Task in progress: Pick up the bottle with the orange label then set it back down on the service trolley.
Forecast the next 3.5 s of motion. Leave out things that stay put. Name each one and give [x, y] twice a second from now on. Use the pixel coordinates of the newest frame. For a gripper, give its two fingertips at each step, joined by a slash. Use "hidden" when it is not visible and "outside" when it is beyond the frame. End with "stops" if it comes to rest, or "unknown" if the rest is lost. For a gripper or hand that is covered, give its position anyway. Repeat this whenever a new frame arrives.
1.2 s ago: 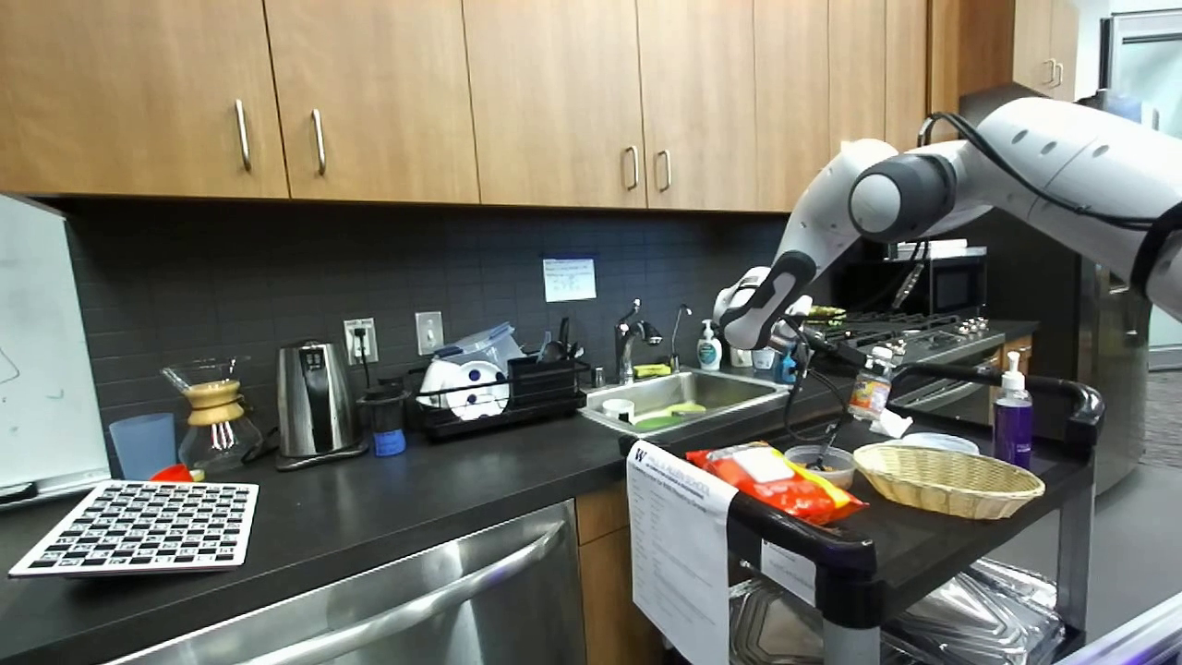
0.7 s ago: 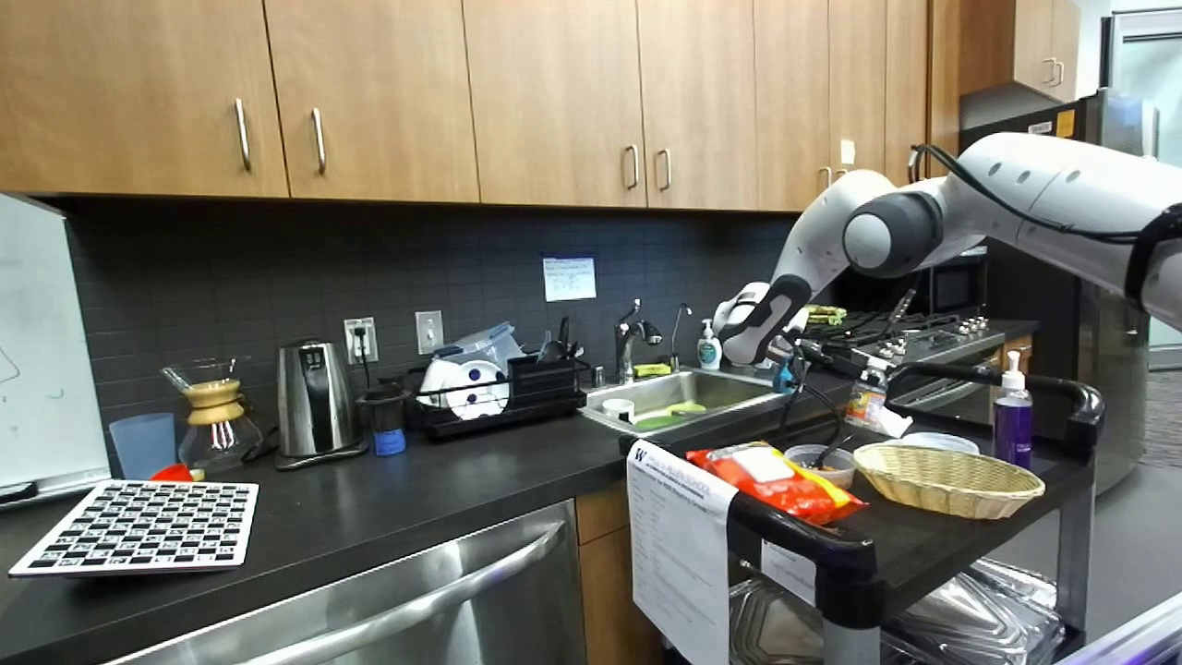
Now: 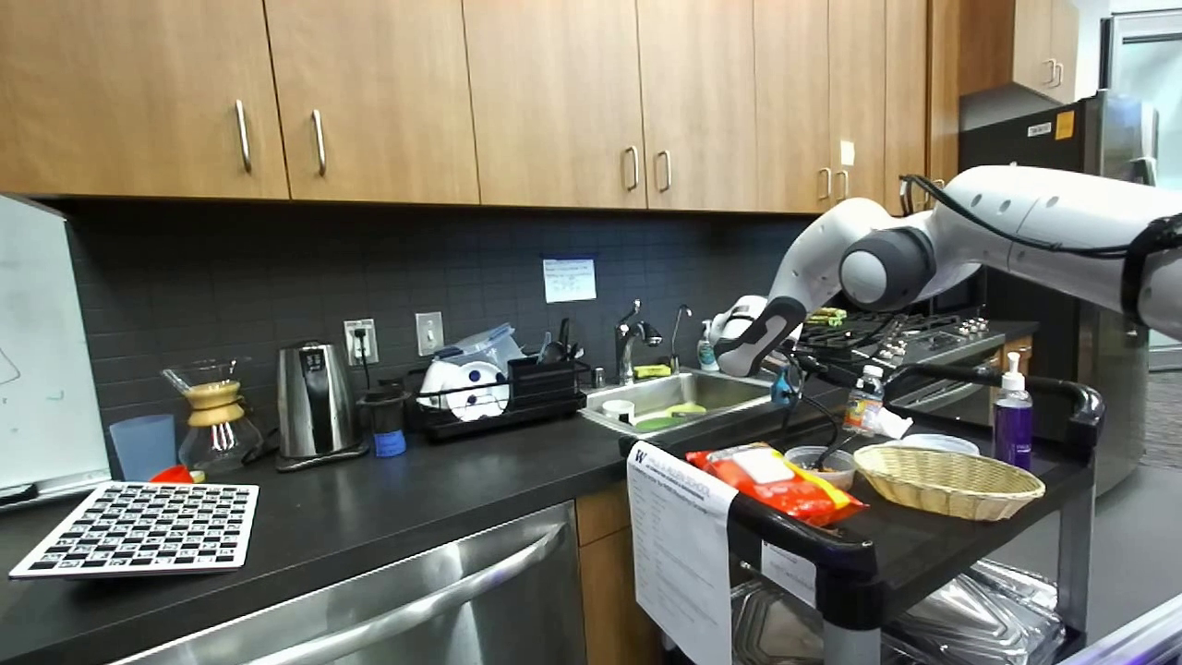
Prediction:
gripper: [875, 386]/[868, 386] [873, 388]/[867, 388] [862, 392]/[854, 393] [828, 401]/[815, 402] [784, 395]/[764, 395] [770, 349]/[743, 351] [757, 318]/[721, 321] [750, 309]/[707, 312]

